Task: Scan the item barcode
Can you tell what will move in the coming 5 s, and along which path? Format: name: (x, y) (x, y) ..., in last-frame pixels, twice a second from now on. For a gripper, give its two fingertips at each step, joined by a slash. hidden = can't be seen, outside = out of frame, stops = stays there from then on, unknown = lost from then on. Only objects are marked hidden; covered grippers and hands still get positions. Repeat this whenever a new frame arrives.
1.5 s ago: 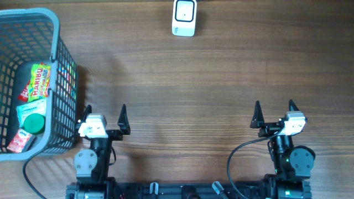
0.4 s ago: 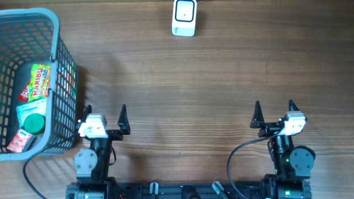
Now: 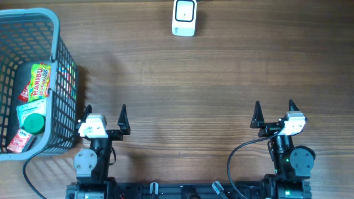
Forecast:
robot's left gripper: (92, 106)/(122, 106) (99, 104)/(128, 107) (104, 105)/(133, 110) (100, 101)/(130, 107) (103, 74)/(134, 84) (96, 75)/(128, 80) (60, 70)/(95, 60) outside/(8, 70) outside/(22, 85) outside/(29, 106) (25, 129)/(49, 110)

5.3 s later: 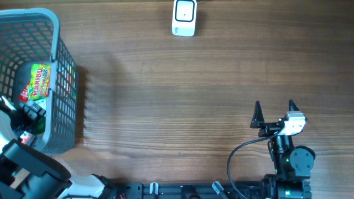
green-lidded jar: (35, 123) (35, 123) (35, 123) (34, 122) (28, 99) (34, 56) (111, 53) (171, 76) (198, 92) (204, 91) (204, 91)
robot's left gripper: (23, 136)/(44, 115) (28, 132)/(47, 110) (35, 137)/(53, 117) (37, 133)/(47, 121) (18, 109)/(29, 96) (5, 60)/(23, 49) (90, 47)/(108, 43) (174, 79)/(190, 76) (197, 97)/(211, 83) (192, 81)/(218, 72) (188, 69)/(216, 72)

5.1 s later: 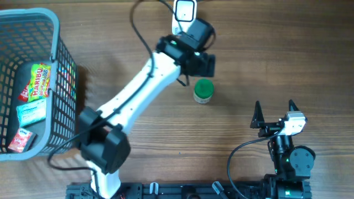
Haribo candy bag: (49, 82) (49, 82) (49, 82) (49, 82) (47, 82) (43, 81) (35, 60) (101, 66) (155, 90) (159, 97) (159, 97)
robot's left gripper: (181, 66)/(209, 69) (18, 60)/(43, 29) (33, 87)/(41, 57) (51, 92)/(55, 67) (52, 97)/(56, 73) (53, 85)/(53, 85) (6, 64)/(6, 64) (117, 59)/(117, 59) (152, 94)/(164, 88) (148, 79)/(161, 72) (20, 76)/(36, 40)

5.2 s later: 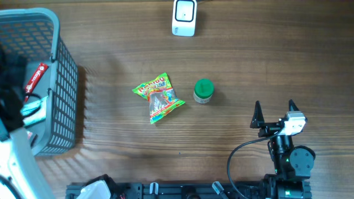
teal wipes packet: (34, 112) (34, 112) (34, 112) (34, 112) (30, 103) (20, 75) (116, 48) (173, 73) (179, 84) stops
robot's left gripper: (1, 105)/(6, 66) (15, 122)/(4, 93) (34, 119)/(28, 96) (44, 120)/(41, 98) (42, 119)/(42, 114) outside (119, 54)/(124, 48) (172, 72)/(178, 70) (172, 80)/(187, 75) (121, 64)/(149, 51) outside/(7, 60)

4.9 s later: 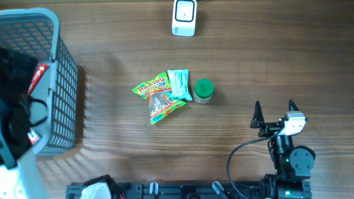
red Nescafe stick sachet: (33, 82) (33, 82) (33, 82) (33, 82) (32, 82) (36, 87) (37, 90) (37, 90) (37, 90) (46, 92) (19, 59)
robot's left gripper: (3, 95)/(17, 56) (14, 100)/(0, 68) (30, 89)/(19, 65) (37, 90)/(28, 71) (35, 94)/(25, 78) (39, 95)/(39, 95) (24, 82)/(24, 82) (30, 93)/(19, 70) (49, 100)/(40, 82) (48, 97)/(48, 97) (17, 71)/(17, 71)

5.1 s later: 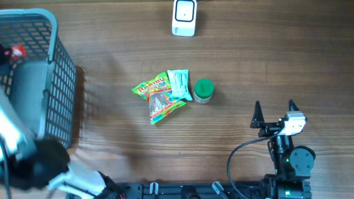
red Nescafe stick sachet: (13, 53) (82, 53) (114, 79) (126, 100) (131, 109) stops
small pink tissue pack: hidden hidden (22, 140) (22, 140) (22, 140) (22, 140) (22, 140) hidden (19, 142) hidden (59, 20)
robot's left gripper: outside (78, 48)/(78, 48) (121, 92)/(121, 92) (124, 114)/(142, 102) (58, 60)/(83, 29) outside (22, 139)/(5, 114) (34, 143)/(22, 122) (29, 140)/(28, 137) outside (143, 39)/(145, 37)

